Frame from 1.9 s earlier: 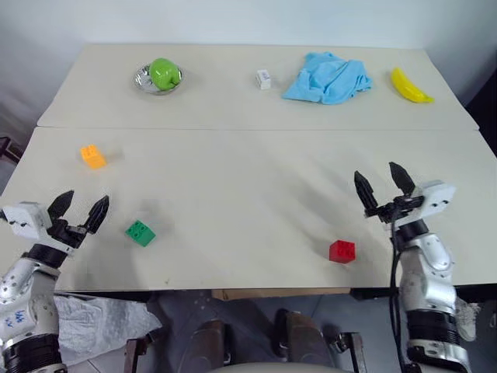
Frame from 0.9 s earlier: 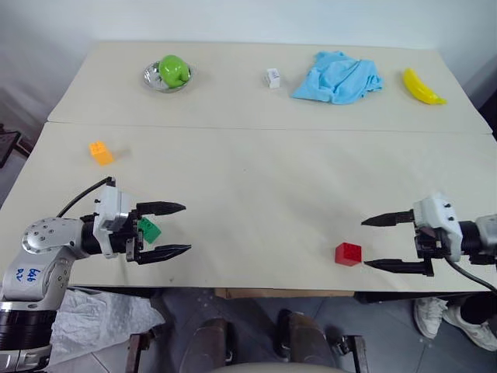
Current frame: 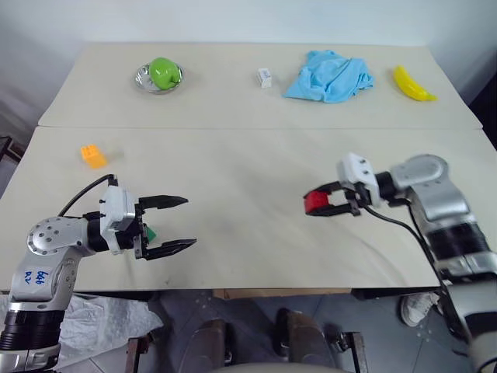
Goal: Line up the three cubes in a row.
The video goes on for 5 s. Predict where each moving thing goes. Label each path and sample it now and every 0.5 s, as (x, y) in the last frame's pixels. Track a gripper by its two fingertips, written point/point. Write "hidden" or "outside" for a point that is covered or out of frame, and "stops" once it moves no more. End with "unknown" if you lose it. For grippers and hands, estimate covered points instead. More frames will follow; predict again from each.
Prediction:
red toy brick cube: (316, 202) (298, 195) (294, 196) (292, 195) (293, 196) (300, 197) (295, 196) (293, 195) (294, 195) (301, 197) (298, 197)
green toy brick cube: (141, 232) (142, 232) (143, 232) (143, 231) (145, 229) (185, 191) (249, 191) (246, 191) (246, 192) (255, 191) (251, 192)
orange toy brick cube: (93, 156) (94, 155) (95, 154) (97, 154) (99, 153) (108, 150) (99, 151) (97, 152) (97, 152) (110, 148) (104, 150)
left gripper: (189, 200)/(197, 240) (141, 212)/(159, 243) (84, 230)/(113, 250) (86, 234)/(116, 254) (123, 228)/(144, 242) (179, 186)/(193, 201) (247, 183)/(252, 200) (229, 179)/(232, 201) (148, 178)/(169, 197) (36, 228)/(75, 219) (84, 142)/(118, 141)
right gripper: (304, 197)/(305, 214) (302, 181)/(302, 205) (319, 171)/(317, 204) (325, 189)/(326, 228) (325, 204)/(328, 244) (332, 209)/(332, 249) (344, 213)/(335, 253) (336, 199)/(325, 237) (321, 179)/(309, 216) (306, 167)/(294, 204) (303, 162)/(292, 200)

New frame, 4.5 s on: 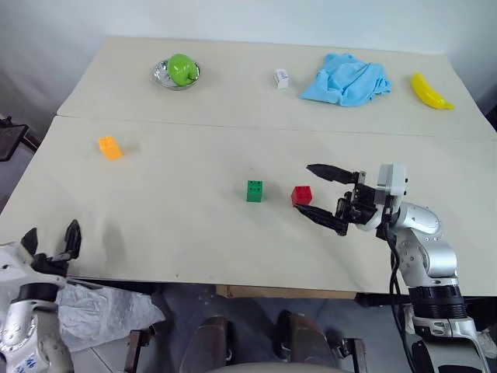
orange toy brick cube: (110, 148) (104, 150) (105, 148) (106, 147) (181, 180) (209, 191) stops
left gripper: (36, 228)/(75, 219) (84, 142)/(118, 141) (89, 143)/(116, 142) (93, 143)/(113, 143) (178, 170)/(186, 186) (209, 179)/(213, 198) (210, 175)/(214, 200) (196, 173)/(201, 203) (203, 176)/(209, 206) (206, 173)/(213, 202) (205, 170)/(211, 199)
right gripper: (306, 167)/(294, 204) (303, 162)/(292, 200) (304, 162)/(292, 199) (305, 162)/(292, 198) (336, 188)/(324, 224) (344, 199)/(331, 236) (344, 201)/(331, 237) (342, 197)/(329, 235) (338, 195)/(326, 233) stops

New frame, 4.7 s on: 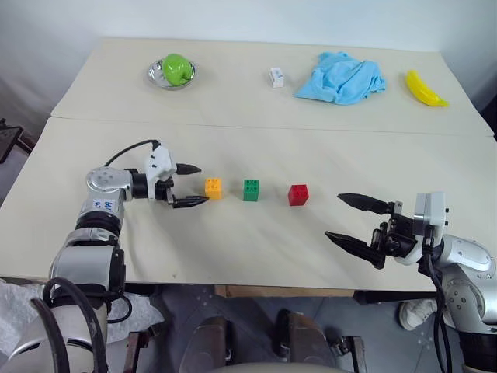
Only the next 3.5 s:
left gripper: (202, 170)/(210, 198) (206, 170)/(212, 199) (211, 170)/(215, 199) (210, 182)/(212, 203) (210, 182)/(212, 199) (210, 177)/(212, 197) (194, 171)/(198, 198) (155, 166)/(165, 197)
right gripper: (337, 196)/(325, 232) (337, 199)/(326, 236) (336, 203)/(326, 240) (338, 206)/(326, 242) (338, 203)/(325, 239) (338, 204)/(325, 241) (343, 203)/(332, 240) (356, 197)/(349, 232)

